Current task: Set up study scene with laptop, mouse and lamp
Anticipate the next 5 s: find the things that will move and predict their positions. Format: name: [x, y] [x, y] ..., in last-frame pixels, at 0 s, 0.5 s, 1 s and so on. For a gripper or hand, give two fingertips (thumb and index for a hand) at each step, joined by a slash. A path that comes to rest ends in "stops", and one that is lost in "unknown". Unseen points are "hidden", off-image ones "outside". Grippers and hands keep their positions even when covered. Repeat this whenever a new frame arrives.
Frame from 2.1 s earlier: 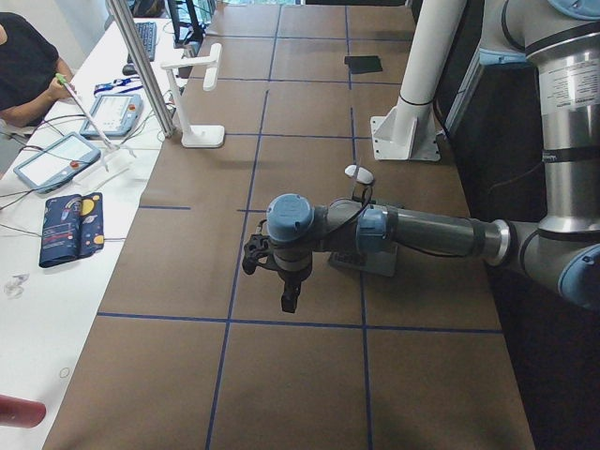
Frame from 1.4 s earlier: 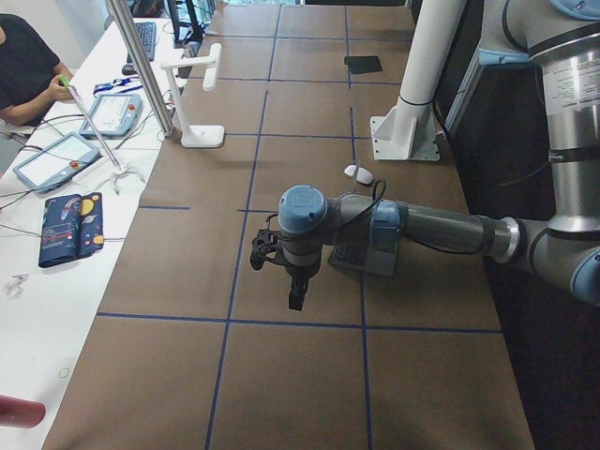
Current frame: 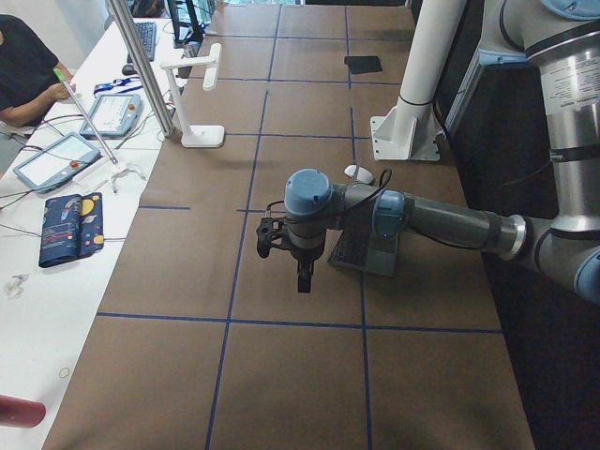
grey open laptop: [366, 232] [366, 232] [366, 232] [366, 232] [366, 232] [362, 231] [357, 230] [331, 211] [301, 188] [271, 166] [271, 157]
robot's left gripper: [305, 287]/[308, 254] [330, 237]/[319, 210] [346, 209]/[324, 189] [359, 203]/[333, 191] [369, 198]/[343, 189] [366, 197]/[352, 192] [346, 186]/[344, 185] [308, 172]/[307, 171] [272, 146]/[271, 145] [255, 123]/[254, 123] [254, 114]/[253, 113]

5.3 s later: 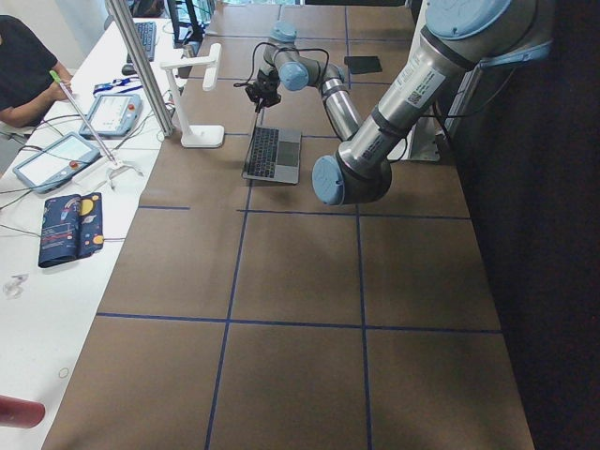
black mouse pad: [363, 64] [363, 64] [363, 64] [363, 64] [363, 64] [363, 64] [363, 64] [363, 64] [363, 65] [353, 72] [326, 90]
robot's left gripper: [258, 113]/[257, 112] [257, 115]/[255, 114] [248, 114]/[231, 105] [260, 115]/[238, 102] [285, 120]/[265, 104] [309, 135]/[291, 117] [325, 136]/[309, 118] stops
robot's right gripper: [323, 1]/outside [323, 2]/outside [323, 2]/outside [322, 4]/[320, 0] [318, 19]/[318, 15] [329, 45]/[330, 40] [340, 59]/[343, 51] [348, 62]/[349, 54] [349, 62]/[350, 59] [344, 64]/[344, 64] [316, 82]/[316, 82]

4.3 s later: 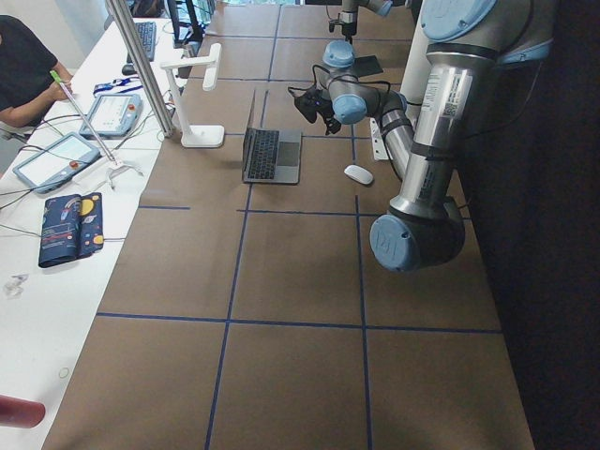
black mouse pad: [363, 66] [337, 83] [312, 98] [292, 105] [282, 109] stops
robot's left gripper: [327, 134]/[310, 116] [327, 135]/[311, 117] [329, 135]/[313, 116] [336, 139]/[323, 120] [339, 152]/[338, 132] [349, 162]/[356, 146] [351, 167]/[363, 154] [348, 168]/[360, 155] [347, 171]/[360, 159] [351, 176]/[364, 164] [354, 178]/[367, 165]
robot's right gripper: [348, 62]/[348, 61] [331, 73]/[331, 73] [294, 92]/[294, 92] [275, 99]/[275, 99] [268, 98]/[269, 98] [265, 90]/[272, 88] [267, 69]/[276, 68] [273, 53]/[281, 51] stops

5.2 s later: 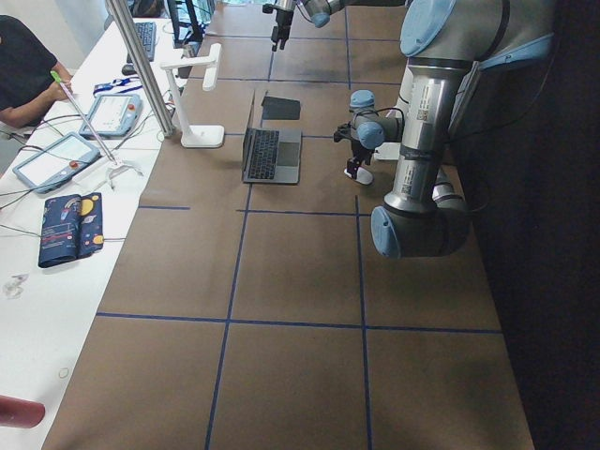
white computer mouse: [359, 174] [360, 172] [361, 169] [351, 155] [332, 133] [313, 111] [299, 100] [292, 101] [289, 103] [287, 105] [285, 106]
robot's left gripper: [355, 178]/[367, 166] [355, 181]/[367, 168] [359, 179]/[367, 170] [354, 157]/[362, 147] [343, 132]/[348, 122] [316, 115]/[319, 104] [298, 107]/[300, 97] [292, 111]/[294, 101] [286, 109]/[288, 98] [279, 101]/[281, 85] [289, 104]/[291, 87]
robot's right gripper: [275, 53]/[282, 51] [275, 53]/[282, 51] [275, 52]/[282, 51] [276, 50]/[283, 48] [275, 45]/[283, 44] [276, 44]/[284, 43] [277, 45]/[285, 43] [277, 44]/[285, 43] [278, 43]/[286, 43] [280, 42]/[288, 41] [292, 32]/[298, 30]

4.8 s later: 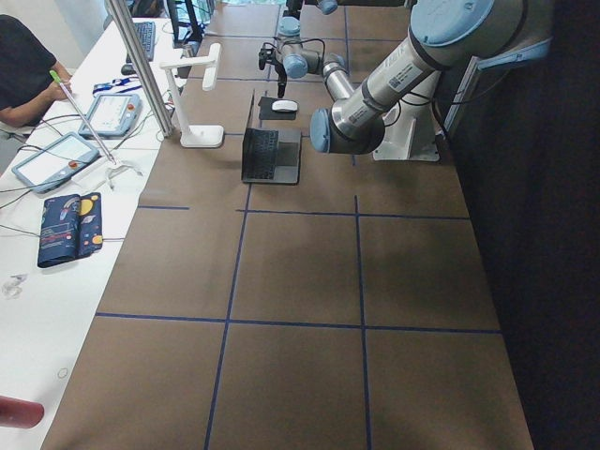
human hand on the left: [60, 84]/[67, 93] [60, 84]/[67, 93] [60, 84]/[67, 93] [60, 84]/[67, 93] [60, 84]/[67, 93] [60, 84]/[67, 93] [60, 84]/[67, 93] [57, 83]/[67, 92] [54, 82]/[66, 92] [52, 79]/[66, 91] [54, 72]/[67, 89]
robot's left gripper: [282, 99]/[284, 83] [303, 117]/[306, 99] [305, 150]/[314, 132] [287, 208]/[302, 188] [273, 293]/[287, 263] [283, 324]/[289, 289] [288, 329]/[292, 294] [288, 329]/[293, 294] [301, 341]/[304, 305] stops
robot's right gripper: [286, 37]/[293, 35] [305, 24]/[308, 20] [320, 17]/[321, 12] [316, 8]/[316, 2] [315, 4]/outside [316, 5]/outside [319, 6]/outside [322, 4]/outside stops

